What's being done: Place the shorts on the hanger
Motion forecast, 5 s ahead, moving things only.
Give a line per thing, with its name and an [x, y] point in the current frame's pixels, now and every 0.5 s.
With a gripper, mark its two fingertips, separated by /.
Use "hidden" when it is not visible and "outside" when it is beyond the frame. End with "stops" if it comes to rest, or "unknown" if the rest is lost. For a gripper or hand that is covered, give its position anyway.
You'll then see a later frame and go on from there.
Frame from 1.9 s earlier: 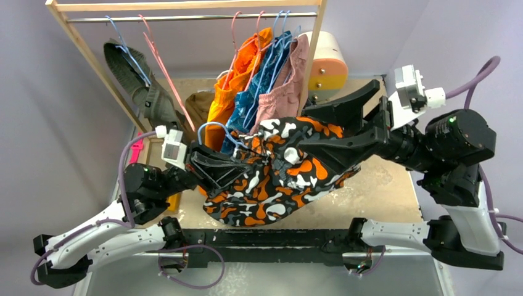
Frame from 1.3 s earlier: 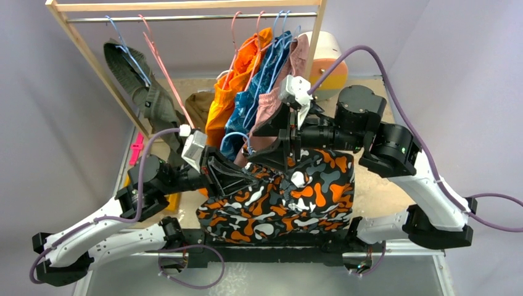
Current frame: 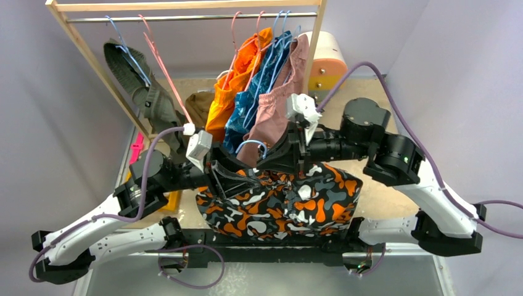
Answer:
orange camouflage shorts: [279, 199] [275, 195] [276, 195] [280, 202] [281, 201] [283, 202] [285, 205] [284, 206] [279, 207] [272, 199] [265, 190]
light blue wire hanger: [270, 176] [279, 171] [282, 167] [290, 166] [293, 165] [297, 167] [296, 169] [292, 170] [283, 170] [269, 166] [256, 161]
robot's left gripper: [258, 173]/[259, 180] [228, 153]/[229, 156] [232, 131]/[241, 145] [175, 119]/[184, 140] [220, 128]/[231, 147] [224, 137]/[233, 159] [232, 153]/[237, 171] [236, 147]/[242, 172] [252, 139]/[256, 166] [269, 155]/[270, 174] [268, 166]/[268, 166]
robot's right gripper: [257, 165]/[257, 165] [268, 157]/[268, 157] [273, 155]/[273, 155] [279, 148]/[279, 148] [288, 150]/[288, 150] [291, 151]/[291, 151] [288, 155]/[288, 155] [286, 156]/[286, 156] [273, 156]/[273, 156] [266, 160]/[266, 160] [263, 158]/[263, 152]

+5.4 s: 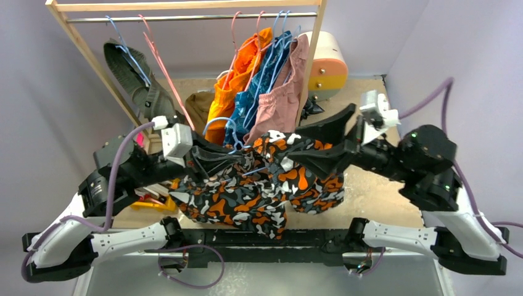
orange camouflage shorts: [258, 182] [258, 186] [259, 192] [260, 192] [260, 187] [257, 181] [254, 174] [250, 170] stops
light blue wire hanger: [245, 157] [246, 159] [251, 162] [253, 162] [251, 160] [245, 153] [238, 145] [235, 137] [244, 135] [247, 134] [248, 134]
robot's left gripper: [243, 154]/[243, 154] [241, 155]/[241, 155] [251, 160]/[251, 160] [252, 161]/[252, 161] [249, 162]/[249, 162] [246, 156]/[246, 156] [241, 136]/[241, 136] [235, 132]/[235, 132] [246, 129]/[246, 129] stops
robot's right gripper: [288, 152]/[294, 131] [288, 147]/[297, 129] [275, 152]/[282, 134] [272, 150]/[273, 145] [281, 136]/[281, 136] [295, 118]/[295, 118] [309, 124]/[320, 112] [305, 129]/[314, 113] [290, 124]/[300, 113] [299, 120]/[312, 110] [290, 118]/[302, 111]

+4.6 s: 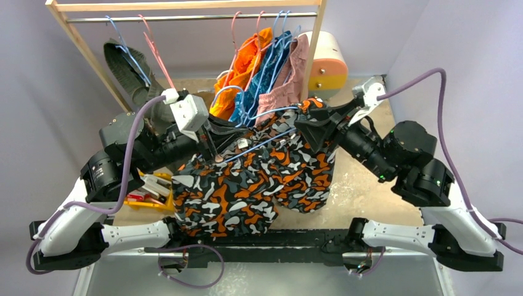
orange camouflage shorts: [252, 169] [249, 169] [249, 169] [255, 179] [261, 188] [266, 197] [266, 200] [268, 200] [270, 200] [270, 195] [260, 163]
light blue wire hanger: [248, 134] [248, 133] [248, 134] [255, 142] [262, 151] [268, 158] [271, 162] [275, 162] [275, 162] [280, 159] [294, 132]
robot's left gripper: [246, 127]/[246, 127] [248, 128]/[248, 128] [248, 129]/[248, 129] [251, 129]/[251, 129] [269, 150]/[269, 150] [271, 157]/[271, 157] [268, 152]/[269, 162] [260, 153]/[261, 157] [262, 159]/[262, 159] [259, 140]/[263, 157] [99, 103]/[108, 137]
robot's right gripper: [294, 121]/[307, 112] [293, 115]/[300, 111] [296, 112]/[296, 112] [283, 140]/[293, 122] [301, 142]/[308, 114] [266, 155]/[269, 143] [269, 157]/[269, 157] [274, 157]/[274, 157] [270, 155]/[270, 150] [269, 155]/[269, 155] [305, 126]/[305, 126]

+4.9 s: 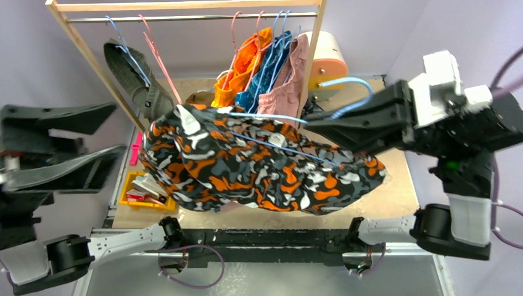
orange camouflage shorts: [257, 162] [271, 168] [266, 175] [269, 188] [276, 188] [278, 190] [276, 188] [304, 182] [333, 176] [328, 184] [322, 197]
light blue wire hanger: [294, 132] [299, 130] [311, 140] [296, 146] [305, 150] [304, 150] [301, 150] [336, 152] [374, 154] [358, 156] [340, 162]
robot's left gripper: [116, 103]/[125, 138] [145, 94]/[157, 123] [166, 95]/[178, 122] [189, 104]/[199, 130] [239, 126]/[245, 146] [245, 138]/[245, 139] [237, 118]/[244, 143] [178, 100]/[193, 119] [204, 102]/[219, 118] [246, 70]/[267, 80] [266, 61]/[291, 64]
robot's right gripper: [300, 121]/[300, 121] [306, 123]/[306, 123] [319, 133]/[319, 133] [284, 136]/[284, 136] [293, 140]/[293, 140] [288, 141]/[288, 141] [288, 141]/[288, 141] [342, 111]/[342, 111] [365, 131]/[365, 131] [328, 135]/[328, 135] [330, 148]/[330, 148]

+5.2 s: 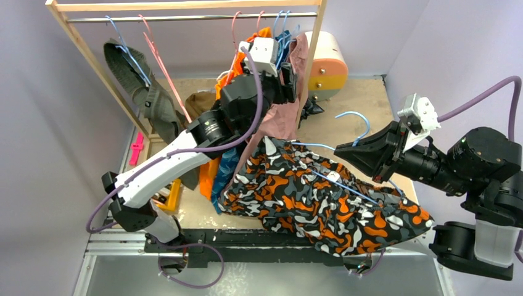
orange camouflage shorts: [324, 198] [324, 198] [324, 198] [325, 197] [325, 197] [325, 196] [323, 192] [325, 180] [332, 163] [339, 145] [326, 144]
light blue wire hanger: [347, 164] [347, 164] [347, 164] [349, 164] [350, 165] [350, 164] [349, 158] [346, 143] [341, 123] [337, 104] [329, 96]
pink shorts: [270, 121] [270, 121] [268, 120] [269, 121] [268, 120] [264, 119] [255, 120] [247, 122] [246, 125] [244, 127] [241, 128]
blue patterned shorts: [247, 117] [247, 117] [243, 118] [243, 118] [243, 119] [237, 119] [222, 121] [211, 122] [210, 123] stops
orange shorts: [229, 106] [229, 106] [226, 106] [227, 107] [227, 107] [224, 108] [211, 111] [200, 112] [197, 113] stops
robot's left gripper: [275, 70]/[295, 73] [272, 74]/[280, 75] [262, 71]/[264, 71] [265, 75]/[273, 76] [273, 75]/[273, 75] [256, 73]/[256, 73] [224, 71]/[224, 71] [208, 74]/[208, 74] [206, 77]/[206, 77] stops
robot's right gripper: [332, 148]/[332, 148] [331, 148]/[331, 148] [332, 148]/[332, 148] [334, 148]/[334, 148] [335, 149]/[335, 149] [335, 148]/[335, 148] [334, 141]/[334, 141] [350, 111]/[350, 111] [422, 62]/[422, 62] [334, 82]/[334, 82] [348, 92]/[348, 92]

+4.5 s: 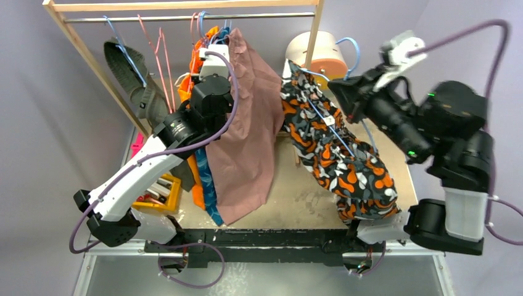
orange camouflage shorts: [340, 144] [324, 144] [309, 144] [301, 140] [300, 136] [301, 139] [298, 140] [294, 136] [292, 130] stops
light blue wire hanger: [337, 102] [329, 95] [320, 89] [310, 81] [308, 74] [316, 78] [310, 78] [305, 73] [306, 65] stops
robot's left gripper: [207, 79]/[207, 79] [205, 80]/[207, 80] [202, 83]/[216, 84] [195, 83]/[219, 84] [185, 95]/[208, 97] [194, 117]/[215, 122] [189, 133]/[208, 139] [188, 147]/[205, 153] [193, 155]/[210, 160] stops
robot's right gripper: [334, 82]/[334, 82] [334, 93]/[334, 93] [301, 79]/[301, 79] [299, 57]/[299, 57] [305, 53]/[305, 53] [317, 57]/[317, 57] [309, 57]/[309, 57] [305, 49]/[305, 49] [307, 42]/[307, 42] [302, 41]/[302, 41] [299, 44]/[303, 44]

